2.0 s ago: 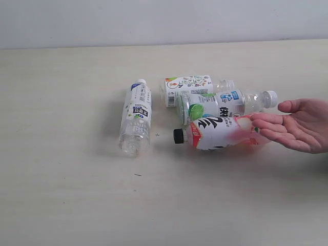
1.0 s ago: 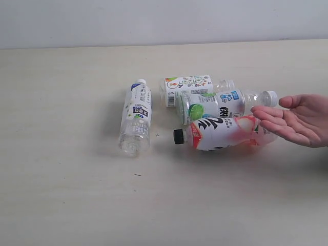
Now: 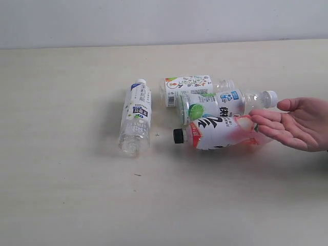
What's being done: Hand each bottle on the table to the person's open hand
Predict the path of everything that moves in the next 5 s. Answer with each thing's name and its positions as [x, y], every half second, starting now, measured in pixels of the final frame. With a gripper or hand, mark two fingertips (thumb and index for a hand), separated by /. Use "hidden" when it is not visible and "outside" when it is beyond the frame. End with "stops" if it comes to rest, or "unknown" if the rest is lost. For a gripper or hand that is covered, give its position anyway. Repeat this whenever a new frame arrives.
clear bottle with white and blue label: [136, 117] [136, 117] [136, 117] [136, 117] [136, 117] [128, 112] [137, 102] [189, 87] [246, 87] [282, 104] [296, 115]
person's hand: [277, 105]/[249, 113] [276, 108]/[248, 116] [280, 113]/[252, 124] [279, 116]/[249, 130] [275, 116]/[245, 129] [274, 116]/[244, 130] [273, 116]/[243, 130] [272, 116]/[244, 130] [273, 116]/[246, 129] [274, 115]/[247, 128] [275, 114]/[248, 127]
robot's left gripper: outside [103, 48]/[103, 48] [125, 81]/[138, 84] [120, 98]/[152, 106] [121, 113]/[151, 121] [113, 116]/[140, 123] [114, 94]/[143, 98] [164, 90]/[201, 93] [249, 74]/[295, 61] [275, 105]/[319, 91] [270, 124]/[312, 113]

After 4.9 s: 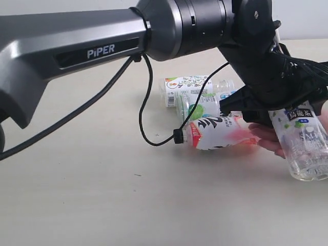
person's hand: [275, 114]/[249, 127] [274, 114]/[246, 127] [272, 114]/[245, 127] [269, 114]/[245, 123] [270, 107]/[252, 113] outside outside outside outside [269, 85]/[247, 87] [264, 90]/[241, 95]
robot's left gripper: [271, 122]/[313, 111] [270, 124]/[312, 115] [268, 124]/[315, 115] [266, 120]/[314, 112] [248, 90]/[298, 85] [238, 67]/[238, 67] [189, 65]/[189, 65] [112, 107]/[113, 108] [98, 115]/[98, 115] [90, 112]/[90, 112] [90, 110]/[90, 110]

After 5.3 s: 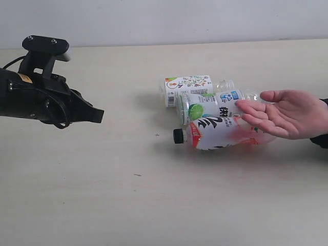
person's hand: [260, 95]/[236, 103] [258, 95]/[232, 101] [261, 94]/[233, 102] [265, 95]/[236, 102] [268, 94]/[240, 101] [268, 95]/[241, 102] [267, 96]/[242, 102] [268, 97]/[243, 104] [269, 99]/[244, 107] [270, 101]/[243, 109] [270, 103]/[244, 112]
robot's left gripper: [90, 110]/[90, 110] [90, 110]/[90, 110] [90, 110]/[90, 110] [82, 107]/[82, 107] [60, 131]/[61, 131] [50, 140]/[51, 140] stops
robot's right gripper: outside outside outside outside outside outside outside outside outside outside [245, 32]/[246, 31]

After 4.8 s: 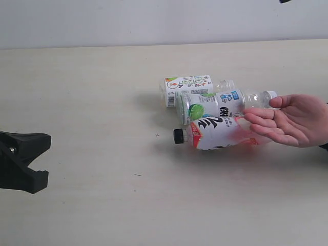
pink peach bottle with black cap: [227, 132] [227, 132] [227, 132] [227, 132] [227, 132] [227, 132] [227, 132] [227, 135] [227, 136] [224, 145] [200, 146]
person's hand: [270, 103]/[243, 111] [270, 104]/[244, 113] [268, 104]/[241, 114] stops
robot's right gripper: outside [209, 86]/[209, 86] [213, 111]/[208, 85] [210, 136]/[205, 110] [212, 142]/[208, 115] [217, 140]/[213, 112] [215, 143]/[212, 115] [214, 152]/[211, 125] [214, 159]/[212, 133] [205, 166]/[206, 143] [177, 167]/[179, 141]

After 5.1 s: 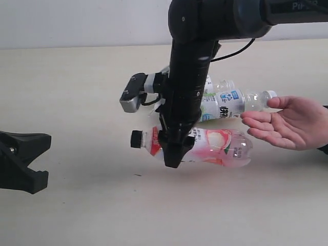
pink peach bottle with black cap: [195, 146] [208, 126] [253, 87] [289, 91] [287, 120] [284, 117] [282, 113] [292, 113] [322, 107] hidden hidden
person's hand: [267, 103]/[241, 115] [266, 103]/[239, 116] [264, 104]/[237, 117] [262, 105]/[236, 117] [265, 103]/[236, 116] [271, 100]/[236, 113] [281, 98]/[238, 111] [294, 99]/[251, 114] [323, 97]/[295, 119] outside outside
robot's right gripper: [170, 168]/[174, 142] [151, 143]/[176, 123] [210, 72]/[244, 51] [245, 101]/[281, 89] [247, 108]/[284, 100] [232, 100]/[278, 90] [225, 71]/[273, 56] [212, 24]/[262, 4] [213, 30]/[231, 22] [222, 7]/[222, 7] [283, 21]/[283, 21]

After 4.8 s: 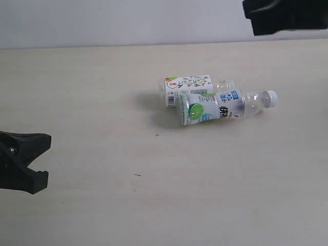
person's hand: outside outside outside [260, 90]/[241, 93] [259, 92]/[238, 95] [257, 94]/[235, 98] [258, 95]/[237, 100] [259, 95]/[238, 100] [260, 97]/[240, 102] [260, 99]/[241, 104] [261, 100]/[242, 106]
robot's left gripper: [50, 140]/[51, 140] [50, 140]/[51, 140] [50, 140]/[51, 140] [50, 140]/[51, 140] [43, 112]/[44, 112] outside [148, 61]/[148, 61] [192, 72]/[202, 97] [204, 89]/[209, 116] [203, 94]/[207, 121] [198, 104]/[203, 130]
robot's right gripper: [249, 4]/[249, 4] outside outside outside outside stops

